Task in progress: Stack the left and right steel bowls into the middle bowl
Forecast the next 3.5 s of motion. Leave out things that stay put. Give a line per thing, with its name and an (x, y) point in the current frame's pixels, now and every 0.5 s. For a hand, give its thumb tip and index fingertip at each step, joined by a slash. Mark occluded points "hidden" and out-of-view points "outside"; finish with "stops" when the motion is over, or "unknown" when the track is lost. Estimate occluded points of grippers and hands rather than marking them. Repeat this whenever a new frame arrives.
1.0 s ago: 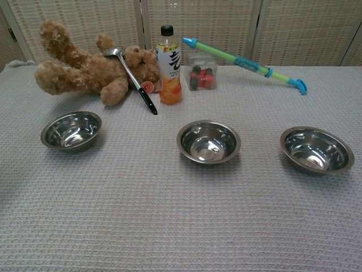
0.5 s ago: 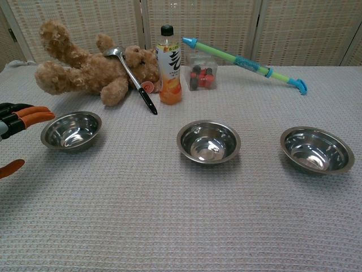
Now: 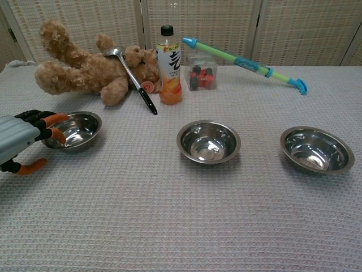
steel bowl: (72, 132) (75, 113) (172, 120) (206, 132) (210, 140) stops
steel bowl: (317, 151) (317, 151) (317, 151) (317, 151) (317, 151) (317, 151) (306, 140) (259, 116)
left robot hand: (46, 160)/(64, 142) (64, 135)/(66, 131) (152, 142)/(154, 138) (184, 147)/(191, 142) (150, 152)/(182, 119) (50, 148)/(84, 104) (29, 139)/(62, 94) (16, 131)/(49, 85)
right robot hand: outside outside outside outside outside (361, 181)/(327, 135) (321, 168)/(316, 149) (267, 144)/(268, 131)

